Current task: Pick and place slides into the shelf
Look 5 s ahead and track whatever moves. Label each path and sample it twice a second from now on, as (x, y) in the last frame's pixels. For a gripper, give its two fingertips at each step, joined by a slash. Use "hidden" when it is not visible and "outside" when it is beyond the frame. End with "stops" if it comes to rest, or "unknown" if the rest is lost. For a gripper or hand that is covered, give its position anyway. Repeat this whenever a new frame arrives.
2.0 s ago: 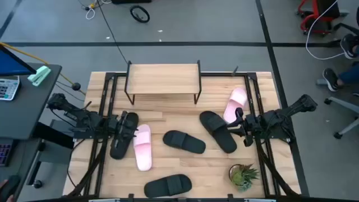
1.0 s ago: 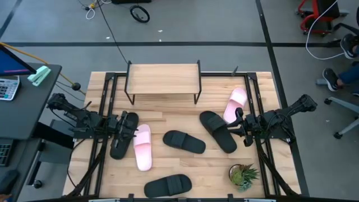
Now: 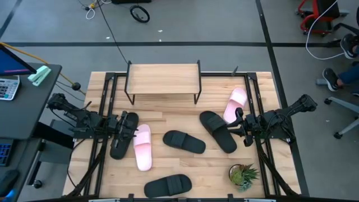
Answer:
pink slide: (143, 147) (143, 147) (143, 147) (143, 147) (143, 147) (143, 147) (143, 147) (143, 147) (144, 145) (146, 144) (147, 128)
robot's left gripper: (138, 131)/(137, 136) (138, 131)/(137, 137) (138, 131)/(137, 136) (138, 131)/(136, 136) (138, 122)/(137, 127) (135, 114)/(136, 118) (147, 132)/(147, 136) (147, 139)/(146, 147) (147, 140)/(148, 147) (145, 136)/(146, 141) (145, 120)/(145, 120)
robot's right gripper: (226, 131)/(225, 127) (226, 131)/(225, 127) (226, 131)/(225, 127) (226, 131)/(225, 127) (230, 127)/(229, 123) (227, 115)/(227, 111) (215, 115)/(216, 111) (209, 112)/(211, 108) (211, 106)/(212, 102) (212, 103)/(213, 99) (212, 101)/(213, 98)

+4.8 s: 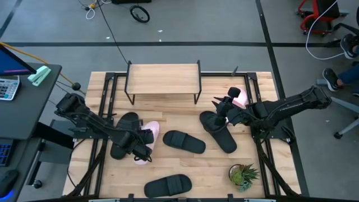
pink slide: (146, 143) (149, 107) (136, 71) stops
robot's left gripper: (147, 134)/(147, 134) (146, 97)/(146, 97) (135, 67)/(135, 67) (141, 66)/(141, 66) (136, 64)/(136, 65) (136, 62)/(136, 66) (137, 63)/(135, 68) (154, 95)/(155, 100) (158, 109)/(158, 113) (162, 108)/(162, 112) (162, 108)/(162, 113)
robot's right gripper: (212, 101)/(213, 98) (212, 101)/(213, 98) (212, 101)/(214, 98) (212, 101)/(213, 98) (212, 101)/(213, 98) (211, 103)/(213, 99) (211, 112)/(213, 108) (220, 118)/(222, 115) (233, 107)/(235, 104) (231, 104)/(235, 100) (225, 107)/(230, 104)

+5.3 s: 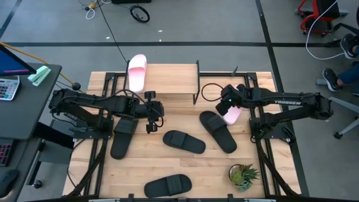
pink slide: (235, 105) (235, 105) (235, 105) (235, 105) (234, 104) (219, 99) (194, 92) (170, 85) (163, 79) (162, 73) (164, 72)
robot's left gripper: (163, 108)/(163, 112) (164, 107)/(164, 112) (164, 108)/(164, 112) (163, 109)/(164, 113) (163, 109)/(164, 113) (154, 104)/(155, 107) (143, 84)/(143, 87) (143, 76)/(144, 79) (142, 73)/(143, 75) (140, 75)/(140, 77) (135, 81)/(136, 82)
robot's right gripper: (221, 100)/(225, 96) (228, 102)/(232, 97) (235, 105)/(239, 101) (239, 102)/(242, 98) (241, 99)/(241, 99) (229, 105)/(229, 105) (199, 110)/(199, 110) (169, 80)/(170, 80) (162, 62)/(162, 62) (167, 60)/(168, 59) (163, 67)/(165, 64)

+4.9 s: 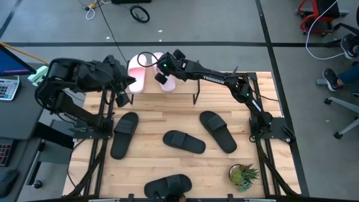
pink slide: (164, 72) (165, 73) (165, 73) (165, 73) (165, 72) (159, 73) (155, 74) (154, 74) (150, 75) stops
robot's left gripper: (136, 80)/(136, 81) (147, 85)/(149, 89) (159, 70)/(161, 74) (162, 66)/(164, 70) (163, 63)/(164, 65) (153, 66)/(153, 66) (153, 61)/(153, 61) (151, 68)/(151, 68) (147, 63)/(147, 66) (146, 62)/(147, 68) (145, 61)/(147, 68)
robot's right gripper: (163, 66)/(165, 62) (166, 75)/(169, 71) (208, 75)/(211, 71) (214, 73)/(217, 69) (210, 75)/(214, 71) stops

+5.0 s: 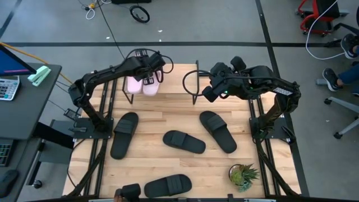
black slide: (168, 186) (168, 186) (168, 186) (168, 186) (168, 186) (168, 186) (168, 186) (168, 186) (168, 186) (168, 185) (169, 162)
robot's left gripper: (145, 61)/(147, 68) (148, 65)/(150, 73) (140, 92)/(143, 99) (138, 130)/(140, 136) (157, 147)/(158, 154) (162, 166)/(160, 171) (167, 174)/(164, 180) (169, 177)/(165, 182) (170, 178)/(167, 183) (172, 174)/(169, 177) (171, 175)/(171, 175)
robot's right gripper: (210, 75)/(213, 72) (208, 81)/(212, 77) (206, 94)/(209, 90) (212, 113)/(215, 109) (213, 139)/(215, 135) (208, 145)/(208, 140) (208, 145)/(208, 140) (207, 145)/(208, 141) (204, 146)/(206, 141) (202, 148)/(205, 144) (201, 159)/(204, 155)

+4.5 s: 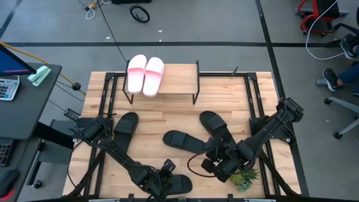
black slide: (168, 185) (169, 162) (171, 139) (173, 113) (179, 80) (177, 74) (177, 72) (176, 73) (177, 75) stops
robot's left gripper: (172, 174)/(169, 177) (171, 175)/(171, 175) (167, 155)/(167, 155) (168, 100)/(168, 100) (171, 73)/(171, 73) (169, 67)/(169, 67) (172, 66)/(173, 66) (171, 64)/(174, 65) (173, 69)/(178, 70) (169, 72)/(174, 75) (167, 73)/(170, 79)
robot's right gripper: (202, 148)/(205, 144) (201, 159)/(204, 155) (201, 162)/(203, 158) (201, 162)/(203, 158) (201, 162)/(203, 157) (199, 158)/(201, 154) (199, 158)/(201, 154) (198, 159)/(200, 155) (197, 159)/(200, 155) (198, 160)/(200, 156) (199, 163)/(202, 159)

